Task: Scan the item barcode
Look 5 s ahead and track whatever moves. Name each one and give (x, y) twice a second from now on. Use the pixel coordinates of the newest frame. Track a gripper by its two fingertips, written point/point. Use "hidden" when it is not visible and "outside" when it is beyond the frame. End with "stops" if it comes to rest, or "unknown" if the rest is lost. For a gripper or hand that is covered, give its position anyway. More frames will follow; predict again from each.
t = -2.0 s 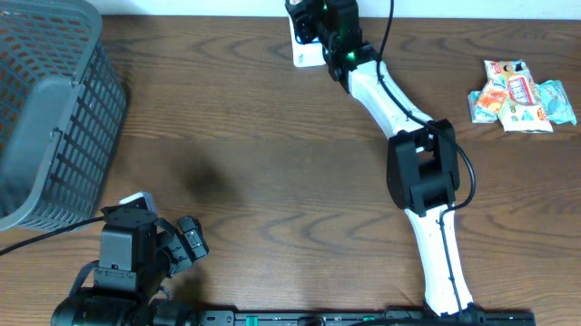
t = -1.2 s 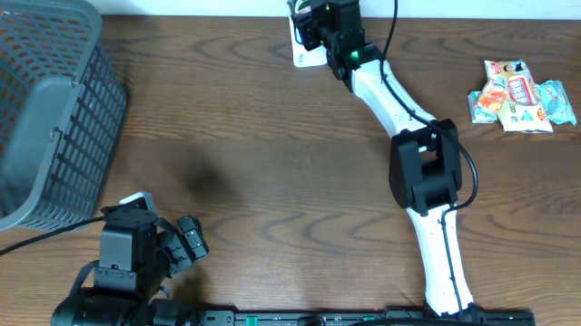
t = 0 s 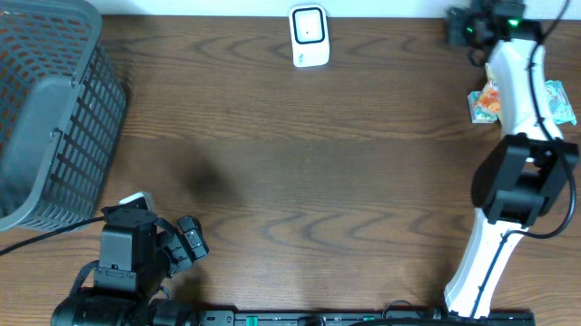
small dark green box with round label: hidden hidden (442, 81) (442, 81) (442, 82) (443, 83) (449, 84) (466, 85) (474, 83) stops
robot's right gripper: (452, 27)/(477, 29) (495, 56)/(539, 65) (479, 38)/(523, 44) (434, 42)/(434, 42) (418, 65)/(418, 65) (428, 68)/(428, 68) (428, 74)/(428, 74) (454, 87)/(454, 87) (456, 58)/(467, 60) (431, 59)/(448, 59) (431, 105)/(452, 103)

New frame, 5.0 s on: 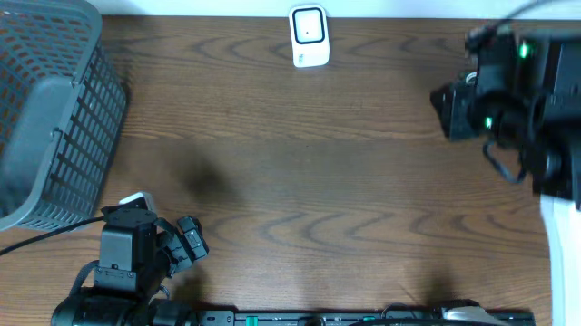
robot's right gripper: (432, 100)/(452, 98) (419, 185)/(473, 177) (420, 215)/(474, 208) (420, 215)/(474, 209) (422, 217)/(476, 210) (433, 216)/(491, 205) (410, 216)/(463, 198) (403, 213)/(454, 195) (402, 197)/(453, 182) (402, 189)/(452, 176) (407, 184)/(457, 176)

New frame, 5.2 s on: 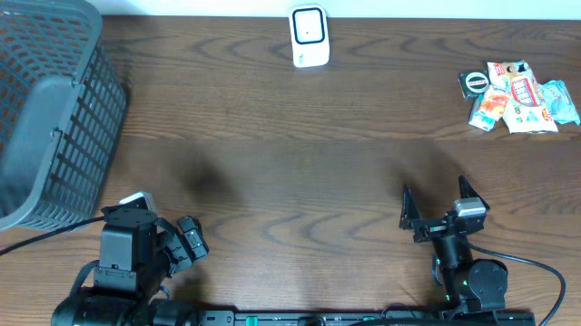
robot's left gripper: (150, 244)/(197, 224) (150, 244)/(197, 224) (150, 244)/(197, 224) (150, 244)/(197, 224) (150, 244)/(197, 224) (150, 244)/(197, 224) (150, 244)/(197, 224) (150, 244)/(197, 224) (151, 244)/(197, 224) (148, 244)/(195, 225) (158, 202)/(208, 199)

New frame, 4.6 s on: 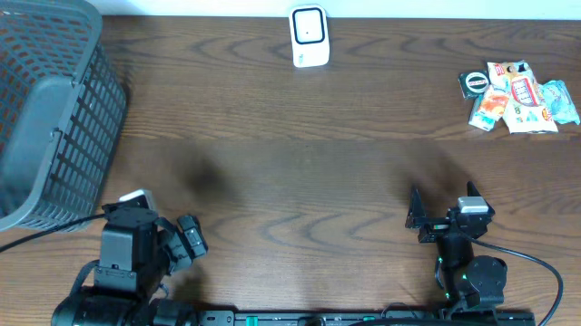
robot's left gripper: (148, 240)/(196, 221) (162, 195)/(212, 196) (175, 184)/(222, 193) (172, 181)/(219, 190) (173, 176)/(220, 186) (171, 182)/(216, 188) (162, 184)/(208, 186) stops

